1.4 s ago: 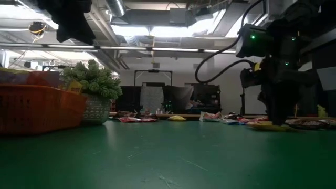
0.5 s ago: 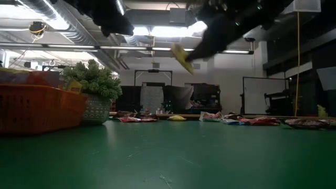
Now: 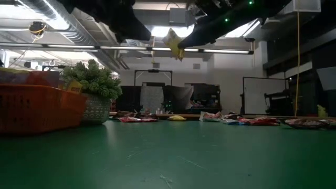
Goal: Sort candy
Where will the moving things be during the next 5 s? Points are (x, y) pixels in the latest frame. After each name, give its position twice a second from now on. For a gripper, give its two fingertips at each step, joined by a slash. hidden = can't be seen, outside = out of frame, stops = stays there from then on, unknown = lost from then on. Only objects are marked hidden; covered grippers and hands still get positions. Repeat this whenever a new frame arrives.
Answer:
yellow candy packet: (174, 44) (173, 43) (173, 42) (172, 41) (171, 36) (170, 34) (170, 34) (170, 34) (155, 32) (129, 27) hidden
robot's left gripper: (150, 38)/(151, 34) (161, 31)/(161, 27) (162, 31)/(163, 27) (162, 31)/(163, 27) (162, 31)/(163, 27) (162, 31)/(162, 27) (162, 29)/(162, 29) (162, 29)/(162, 29) (162, 28)/(162, 28) (141, 16)/(141, 16) (47, 31)/(47, 31)
robot's right gripper: (178, 47)/(178, 47) (178, 45)/(178, 45) (175, 37)/(175, 37) (178, 46)/(178, 46) (173, 36)/(174, 36) (172, 34)/(173, 34) (172, 34)/(173, 34) (171, 33)/(174, 35) (173, 40)/(176, 42) (190, 49)/(191, 50) (192, 54)/(193, 54)

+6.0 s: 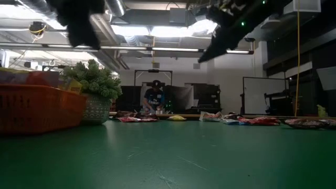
dark red candy packet: (261, 121) (261, 121) (261, 121) (261, 121) (262, 121) (262, 121) (263, 121) (263, 121) (258, 120) (232, 110) (190, 84)
robot's left gripper: (101, 47)/(100, 42) (135, 11)/(135, 8) (135, 13)/(136, 10) (135, 13)/(135, 11) stops
robot's right gripper: (198, 63)/(200, 62) (236, 94)/(240, 92) (243, 98)/(247, 97) (248, 111)/(251, 108) (261, 115)/(263, 111) (261, 117)/(262, 113) (266, 127)/(267, 122) (267, 127)/(267, 125) (258, 122)/(258, 122) (237, 110)/(237, 109) (180, 79)/(180, 80)

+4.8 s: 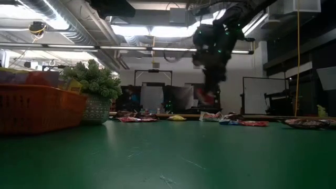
dark red candy packet: (206, 97) (167, 64) (148, 43) (141, 30) (139, 29) (139, 30) (139, 30) hidden hidden hidden hidden
robot's left gripper: (134, 15)/(135, 12) (134, 15)/(135, 13) (135, 15)/(135, 10) (136, 13)/(134, 7) (140, 22)/(139, 18) (139, 21)/(139, 20) (139, 21)/(139, 21) (123, 17)/(123, 17) outside outside outside
robot's right gripper: (202, 95)/(203, 95) (161, 60)/(161, 60) (148, 36)/(147, 37) (143, 26)/(143, 26) (142, 24)/(142, 25) (143, 24)/(142, 25) (143, 23)/(142, 28) (147, 33)/(149, 39) (151, 34)/(153, 40) (154, 40)/(155, 44) (156, 43)/(157, 48)

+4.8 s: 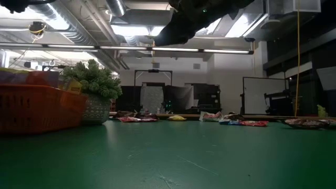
red Skittles packet: (255, 123) (255, 123) (255, 123) (255, 123) (255, 123) (255, 123) (255, 123) (244, 123) (220, 121) (194, 112) (184, 110)
robot's left gripper: outside outside (78, 27)/(78, 21) (121, 8)/(121, 3) (136, 24)/(137, 20) (141, 29)/(141, 26) (142, 28)/(143, 24) (142, 28)/(143, 24) (141, 29)/(142, 26) (142, 30)/(143, 28) (145, 41)/(148, 37)
robot's right gripper: (154, 40)/(155, 45) (158, 46)/(159, 50) (197, 74)/(197, 73) (242, 99)/(238, 97) (255, 115)/(255, 114) (255, 120)/(255, 119) (261, 126)/(261, 125) (258, 126)/(258, 126) (226, 118)/(226, 118) (204, 104)/(204, 104) (194, 99)/(194, 99)

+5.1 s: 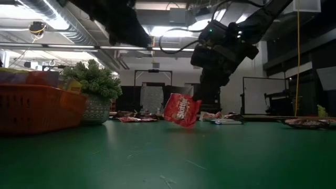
red Skittles packet: (182, 110) (172, 103) (163, 94) (160, 90) (152, 76) (37, 17) hidden hidden hidden hidden hidden
robot's left gripper: (148, 47)/(151, 43) (155, 81)/(158, 76) (157, 83)/(160, 78) (158, 81)/(159, 81) (152, 62)/(152, 62) (37, 4)/(36, 4) outside outside (65, 38)/(63, 30) (80, 44)/(79, 38) (84, 44)/(84, 39)
robot's right gripper: (193, 100)/(193, 100) (184, 92)/(184, 92) (176, 83)/(176, 83) (174, 80)/(174, 80) (169, 69)/(168, 76) (166, 63)/(165, 72) (169, 67)/(168, 75) (175, 74)/(173, 81) (216, 102)/(214, 101) (230, 115)/(227, 115) (229, 121)/(225, 119)

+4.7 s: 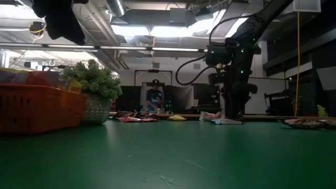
blue and white candy bar: (227, 122) (228, 122) (228, 122) (228, 122) (228, 123) (228, 123) (228, 123) (227, 123) (224, 121) (209, 109) (193, 98)
robot's left gripper: (83, 44)/(83, 38) (84, 44)/(84, 39) (85, 43)/(85, 38) (90, 43)/(90, 39) (94, 42)/(96, 38) (94, 42)/(96, 38) (94, 42)/(96, 38) (94, 42)/(96, 38) (98, 38)/(100, 34) (101, 35)/(103, 30) (110, 35)/(113, 31)
robot's right gripper: (230, 119)/(226, 118) (231, 125)/(226, 122) (232, 126)/(227, 124) (231, 125)/(229, 125) (229, 124)/(227, 124) (230, 124)/(227, 124) (231, 125)/(227, 125) (233, 130)/(229, 129) (231, 129)/(228, 128) (201, 103)/(199, 103) (189, 89)/(189, 90)

